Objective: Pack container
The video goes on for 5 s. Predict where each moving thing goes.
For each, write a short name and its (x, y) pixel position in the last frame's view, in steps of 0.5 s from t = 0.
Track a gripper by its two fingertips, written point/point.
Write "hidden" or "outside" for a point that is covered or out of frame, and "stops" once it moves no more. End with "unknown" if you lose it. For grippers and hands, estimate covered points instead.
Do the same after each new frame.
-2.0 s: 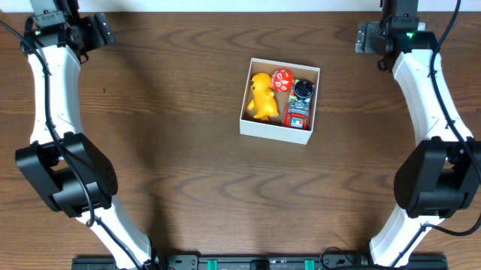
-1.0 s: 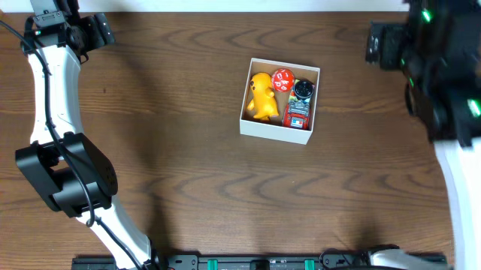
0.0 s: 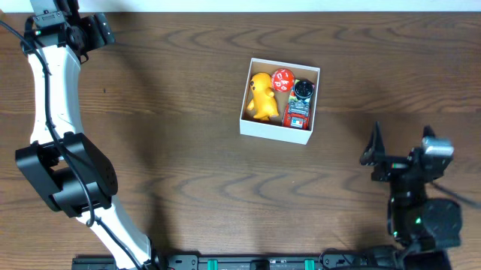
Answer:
robot's left gripper: (68, 40)/(104, 29) (67, 40)/(104, 29) (67, 40)/(104, 29) (67, 40)/(104, 29) (68, 40)/(104, 29) (68, 40)/(104, 29) (67, 40)/(104, 29) (68, 41)/(104, 29) (77, 40)/(120, 31) (69, 77)/(126, 72) (101, 122)/(147, 118)
robot's right gripper: (375, 121)/(424, 124) (360, 137)/(404, 136) (356, 143)/(397, 143) (351, 149)/(392, 148) stops

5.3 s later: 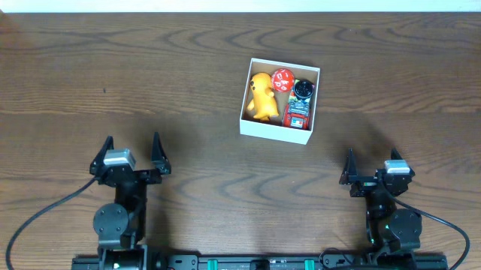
robot's left gripper: (111, 135)/(155, 132) (112, 144)/(155, 140) (119, 149)/(159, 145) (124, 154)/(162, 150) stops

